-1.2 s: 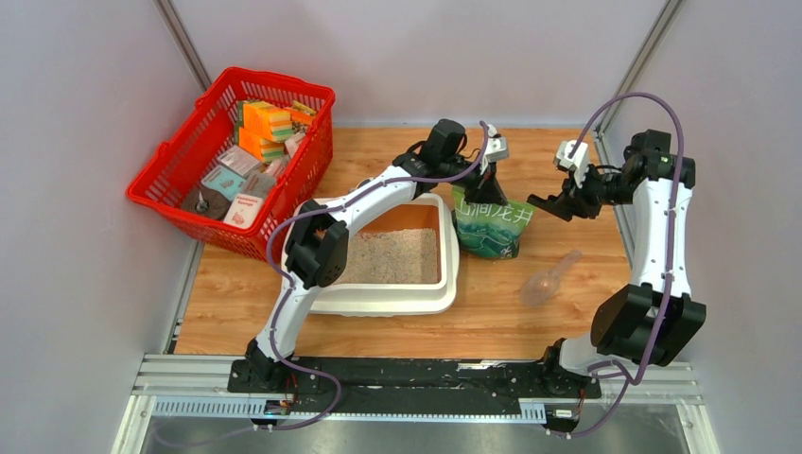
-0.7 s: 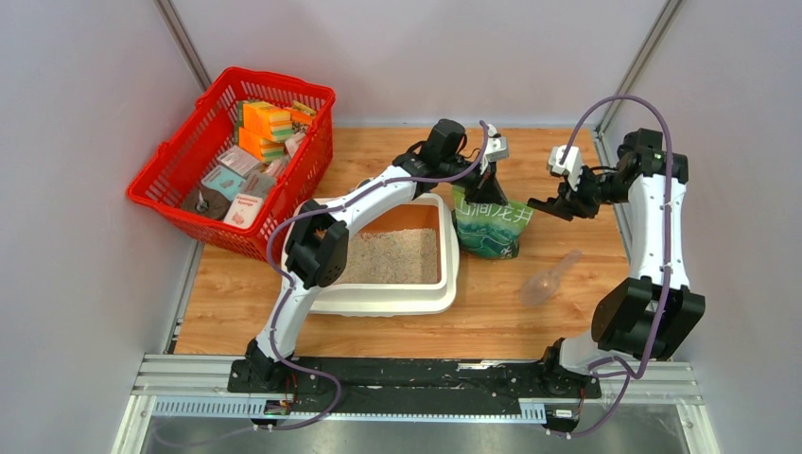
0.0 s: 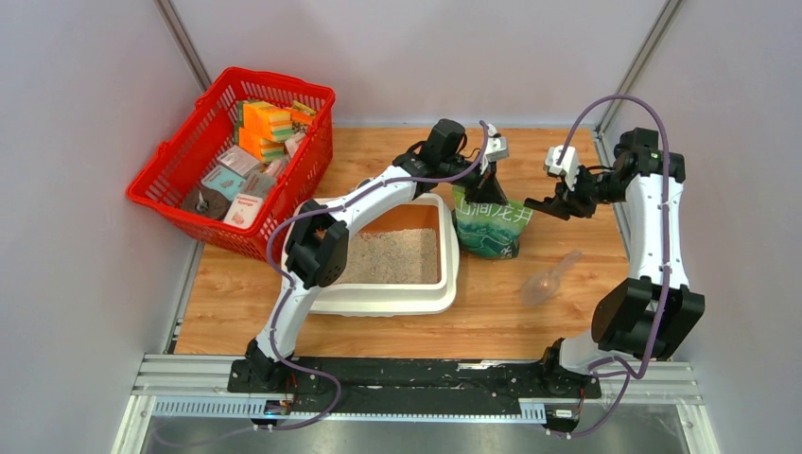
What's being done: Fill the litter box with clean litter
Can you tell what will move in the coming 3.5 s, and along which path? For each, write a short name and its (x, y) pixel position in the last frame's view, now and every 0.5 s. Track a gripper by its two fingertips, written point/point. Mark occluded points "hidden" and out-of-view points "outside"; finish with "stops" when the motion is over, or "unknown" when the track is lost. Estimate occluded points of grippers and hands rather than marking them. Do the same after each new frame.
black bag clip: (545, 207) (537, 208) (529, 209) (521, 211) (515, 210) stops
robot's left gripper: (506, 202)/(506, 202) (507, 202)/(507, 202) (507, 203)/(507, 203) (494, 199)/(495, 204) (479, 204)/(479, 206) (479, 205)/(479, 205) (474, 187)/(477, 203) (431, 138)/(442, 160)
robot's right gripper: (551, 207)/(552, 203) (548, 208)/(549, 204) (534, 209)/(535, 205) (526, 209)/(527, 206) (522, 209)/(522, 205) (513, 209)/(513, 205) (512, 212)/(515, 196) (518, 189)/(548, 169)

